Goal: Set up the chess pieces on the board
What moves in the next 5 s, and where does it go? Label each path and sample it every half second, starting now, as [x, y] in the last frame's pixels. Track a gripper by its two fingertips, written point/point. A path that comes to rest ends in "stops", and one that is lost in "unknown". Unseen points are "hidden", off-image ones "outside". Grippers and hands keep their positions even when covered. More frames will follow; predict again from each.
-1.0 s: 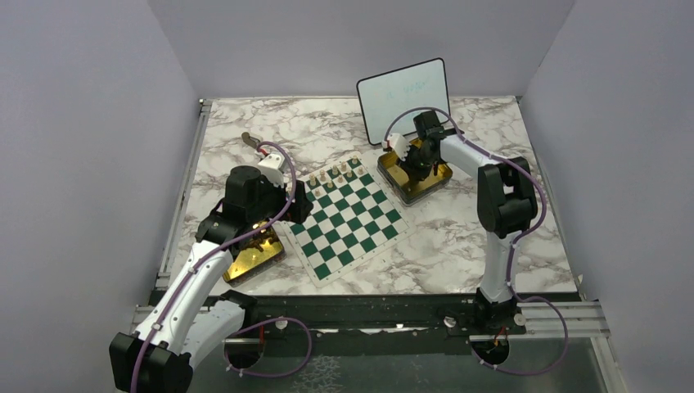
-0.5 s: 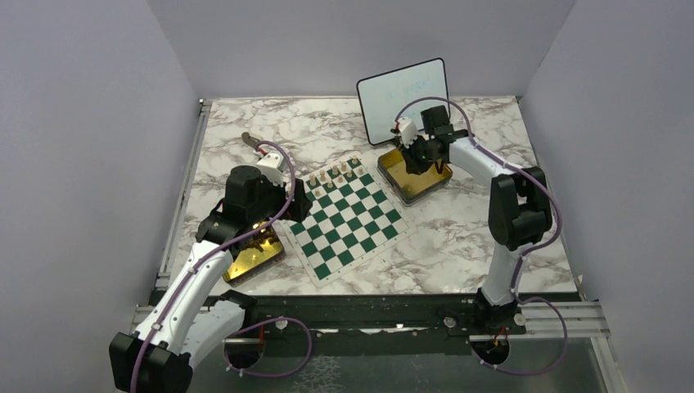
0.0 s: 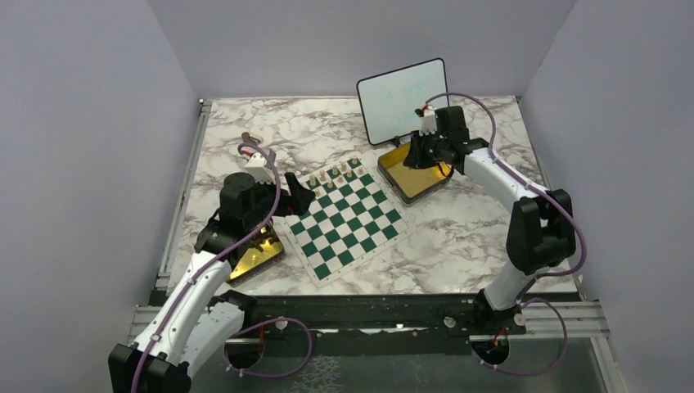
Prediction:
robot's left gripper: [289, 190]/[314, 192] [323, 174]/[333, 169] [376, 164]/[380, 161] [387, 155]/[392, 152] [390, 158]/[394, 155] [396, 158]/[398, 157] [399, 163]/[399, 163] [390, 171]/[390, 171] [353, 162]/[353, 162] [318, 185]/[319, 185] [304, 194]/[304, 194]
robot's right gripper: [406, 163]/[409, 162] [400, 160]/[401, 162] [393, 149]/[393, 152] [397, 149]/[397, 152] [399, 149]/[398, 151] [400, 152]/[399, 155] [404, 160]/[403, 162] [405, 169]/[405, 175] [414, 183]/[427, 190] [420, 196]/[439, 198] [430, 194]/[451, 195]

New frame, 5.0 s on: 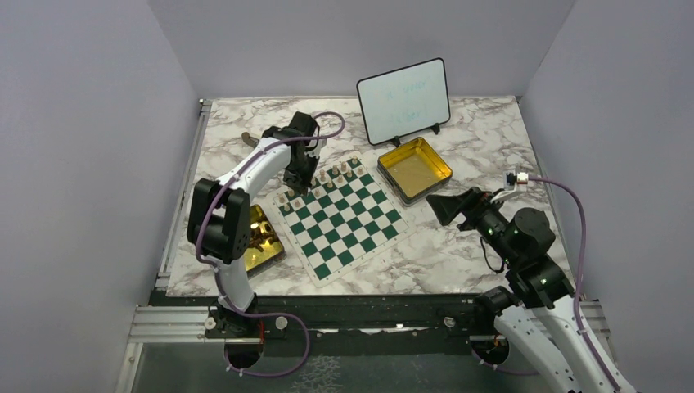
robot's left gripper: [304, 194]/[304, 194] [304, 197]/[304, 197] [305, 196]/[305, 196] [305, 198]/[305, 198] [306, 196]/[306, 196] [306, 196]/[306, 196] [306, 197]/[307, 198] [304, 197]/[312, 199] [303, 176]/[320, 181] [288, 159]/[319, 166] [293, 197]/[318, 201]

